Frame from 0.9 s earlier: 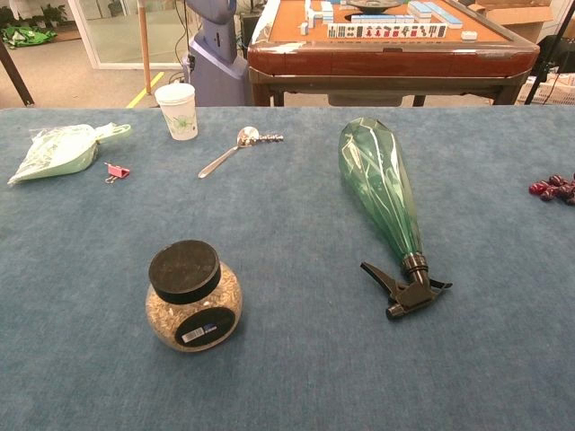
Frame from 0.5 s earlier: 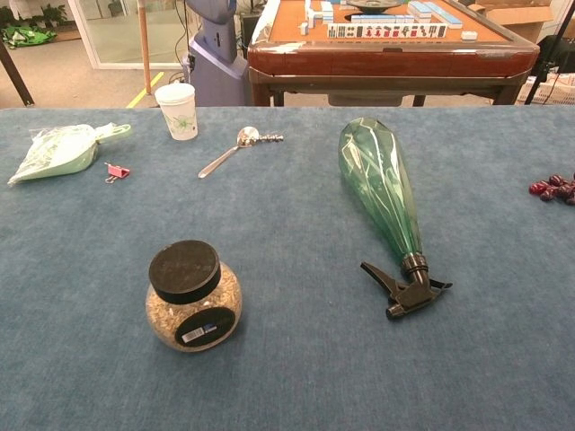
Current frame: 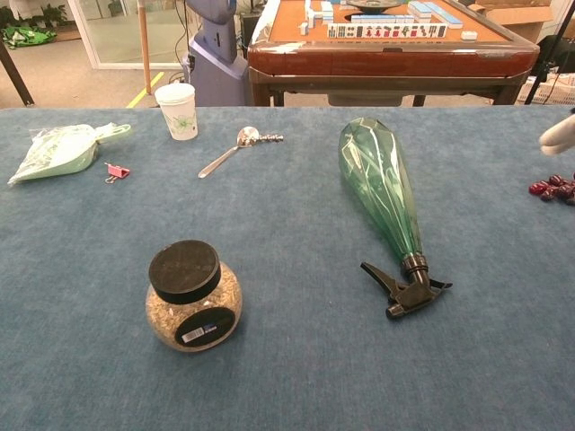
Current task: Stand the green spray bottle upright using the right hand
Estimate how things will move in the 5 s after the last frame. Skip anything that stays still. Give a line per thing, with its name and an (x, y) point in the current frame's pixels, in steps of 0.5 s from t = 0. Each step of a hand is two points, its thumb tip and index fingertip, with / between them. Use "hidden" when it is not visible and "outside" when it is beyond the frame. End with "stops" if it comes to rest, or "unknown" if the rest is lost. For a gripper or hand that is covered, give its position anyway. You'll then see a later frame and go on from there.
green spray bottle: (388, 205) (388, 205) (385, 204) (371, 199) (361, 195) (361, 193) (364, 174) (371, 122) (379, 121) (382, 130) (381, 133)
right robot hand: (573, 232)/(541, 142) (513, 240)/(429, 168) (456, 247)/(379, 193) (405, 248)/(327, 201) (372, 244)/(309, 210) (363, 235)/(326, 213) (353, 204)/(331, 178) (357, 124)/(358, 72) (385, 73)/(392, 43) (393, 77)/(395, 48) (396, 96)/(381, 61)

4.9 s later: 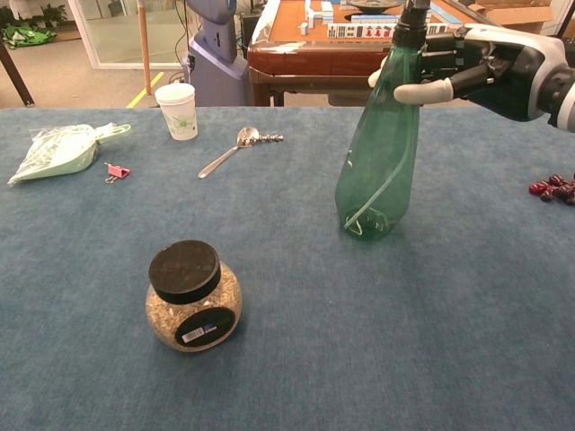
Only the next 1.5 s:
right robot hand: (395, 93)/(382, 63) (397, 107)/(378, 55) (413, 112)/(396, 43) (470, 127)/(447, 40)

